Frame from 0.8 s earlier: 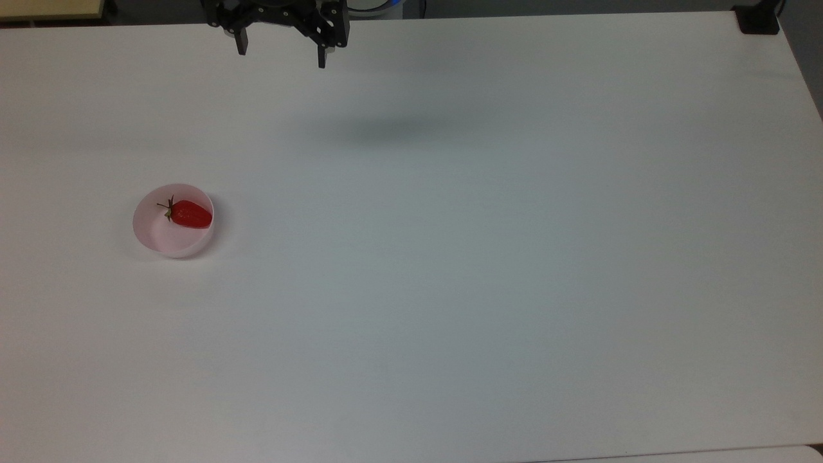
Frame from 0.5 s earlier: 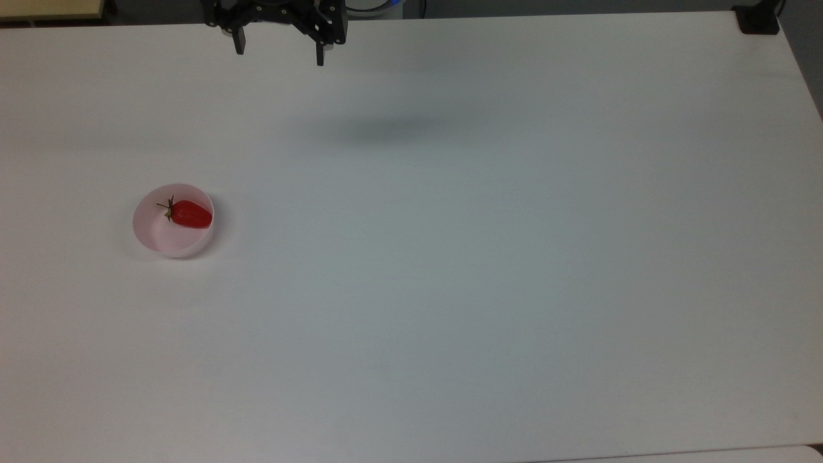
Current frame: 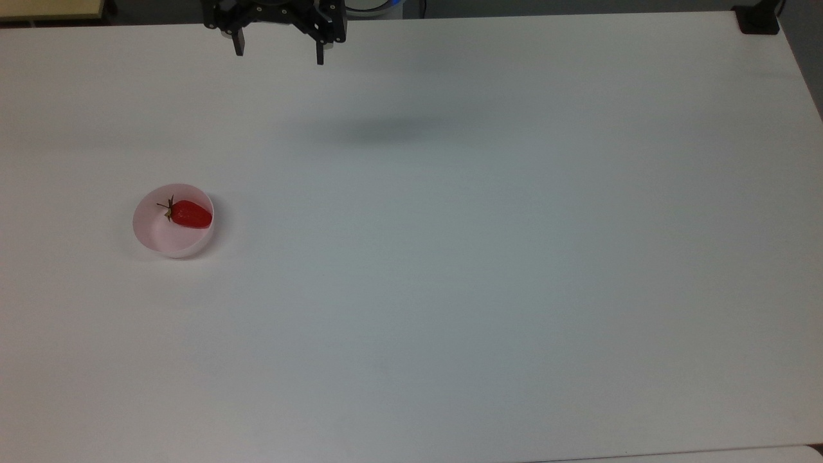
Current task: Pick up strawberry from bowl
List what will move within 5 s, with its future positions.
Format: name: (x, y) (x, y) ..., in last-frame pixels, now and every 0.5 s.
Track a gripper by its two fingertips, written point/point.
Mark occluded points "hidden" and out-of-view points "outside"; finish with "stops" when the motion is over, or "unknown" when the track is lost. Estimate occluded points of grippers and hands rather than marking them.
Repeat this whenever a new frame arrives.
gripper: (242, 50)/(315, 58) (214, 93)/(285, 96) (183, 150)/(250, 146) (156, 182)/(219, 167) (152, 198)/(197, 182) (151, 211)/(189, 195) (155, 216)/(191, 199) (155, 224)/(190, 208) (157, 225)/(192, 210) (160, 223)/(191, 213) (158, 225)/(191, 218)

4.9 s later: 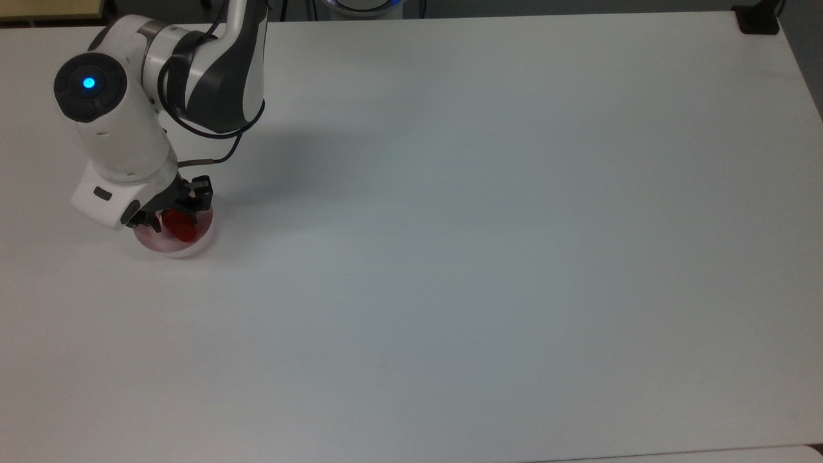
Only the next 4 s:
red strawberry: (179, 224) (179, 225) (174, 226) (168, 222) (151, 208) (102, 176) (64, 156) (69, 153) (75, 147)
gripper: (159, 225)/(191, 218) (158, 226)/(194, 218) (159, 225)/(194, 217) (156, 220)/(180, 215) (146, 202)/(171, 199) (91, 172)/(117, 171) (45, 142)/(70, 143) (13, 137)/(73, 142) (104, 124)/(172, 135)

